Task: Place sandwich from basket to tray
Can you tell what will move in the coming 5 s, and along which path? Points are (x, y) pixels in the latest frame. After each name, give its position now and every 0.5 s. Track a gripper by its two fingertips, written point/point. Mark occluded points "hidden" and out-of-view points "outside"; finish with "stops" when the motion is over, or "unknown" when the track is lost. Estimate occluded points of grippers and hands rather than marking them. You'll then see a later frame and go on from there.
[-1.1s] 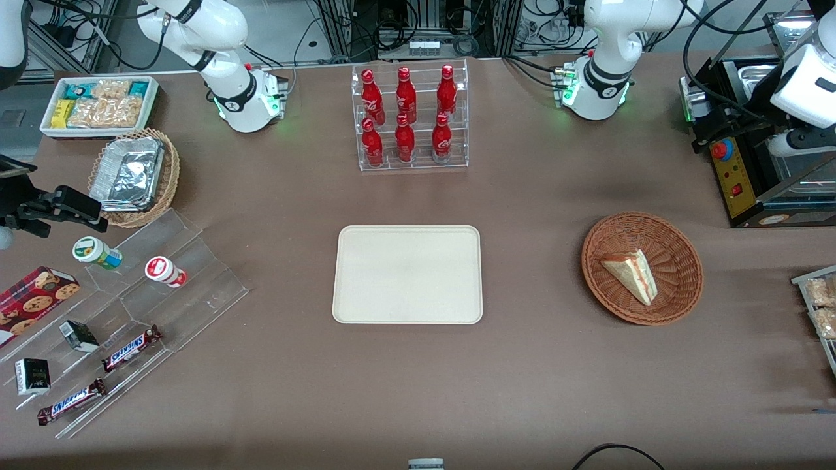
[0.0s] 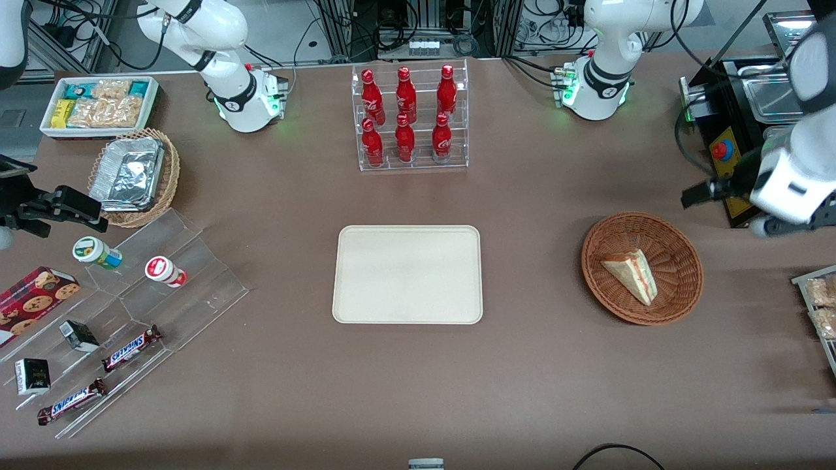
triangular sandwich: (632, 275) (632, 275) (632, 275) (632, 275) (632, 275) (632, 276) (634, 277) (628, 270) (566, 271) (485, 279) (455, 283)
gripper: (685, 204)/(730, 193) (654, 256)/(689, 234) (628, 269)/(653, 242) (628, 266)/(652, 239) (625, 270)/(647, 243) (625, 270)/(641, 250) (630, 263)/(634, 259) (638, 251)/(642, 246) (563, 243)/(568, 240) (470, 253)/(475, 252) (450, 260)/(454, 259)

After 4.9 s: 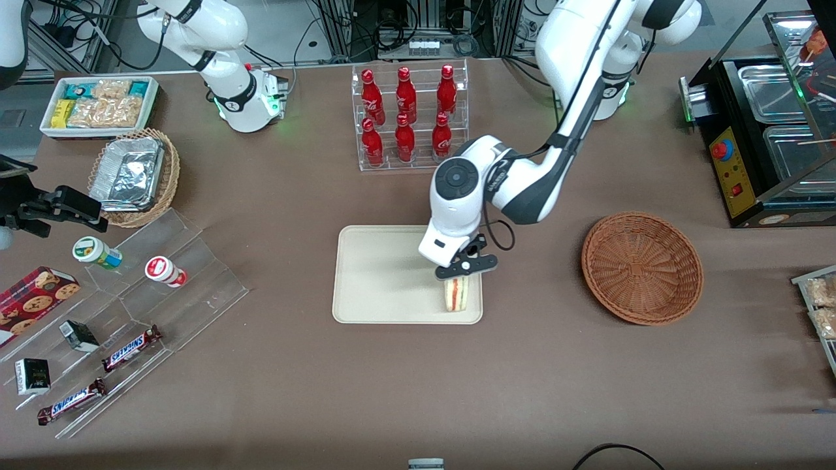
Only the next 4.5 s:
gripper: (454, 262)/(458, 261) (448, 261)/(452, 260) (447, 261)/(453, 259) (446, 261)/(453, 260) (434, 263)/(463, 257) (431, 265)/(467, 256) (447, 257)/(486, 245) (520, 234)/(563, 213) (611, 209)/(661, 191) (708, 173)/(759, 162)

